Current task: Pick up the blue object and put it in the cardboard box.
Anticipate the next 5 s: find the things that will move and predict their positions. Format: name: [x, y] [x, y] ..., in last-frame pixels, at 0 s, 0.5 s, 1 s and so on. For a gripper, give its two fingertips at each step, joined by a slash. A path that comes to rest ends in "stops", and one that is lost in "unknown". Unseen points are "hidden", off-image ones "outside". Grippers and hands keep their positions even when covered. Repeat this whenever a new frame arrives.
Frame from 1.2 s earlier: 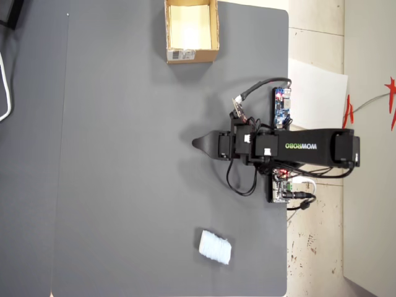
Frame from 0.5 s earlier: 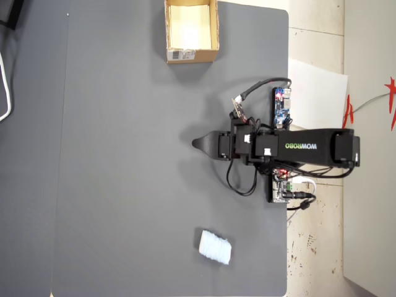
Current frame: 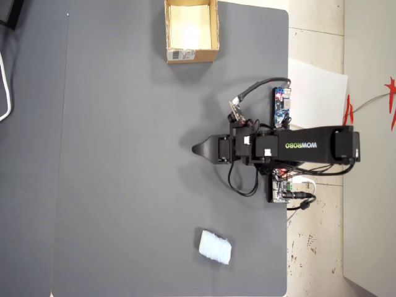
light blue yarn spool: [215, 247] [215, 247] [215, 247] [215, 247] [215, 247] [215, 247] [215, 247] hidden [205, 237] [200, 219] [192, 193]
black robot gripper: [192, 149]/[196, 149] [198, 169]/[201, 167] [203, 188]/[206, 185] [209, 211]/[212, 202] [214, 239]/[218, 220] [217, 263]/[222, 234] [212, 265]/[220, 236] [211, 259]/[219, 238] [206, 252]/[212, 234] [193, 229]/[201, 215] [182, 199]/[191, 192]

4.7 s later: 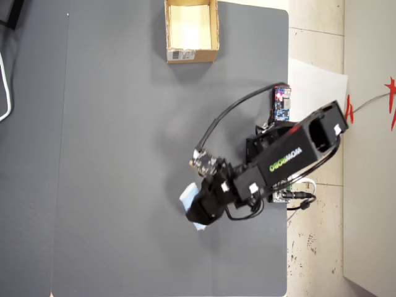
light blue yarn spool: [196, 207] [189, 183] [183, 151] [184, 106] [188, 61] [186, 42] [185, 29] [185, 37] stops
black robot gripper: [187, 216]/[196, 205] [179, 188]/[188, 182] [172, 151]/[181, 151] [177, 96]/[183, 107] [187, 42]/[188, 65] [190, 21]/[190, 48] [188, 7]/[189, 38] [172, 35]/[179, 60] [163, 94]/[173, 108] [174, 125]/[180, 130] [185, 141]/[190, 142]

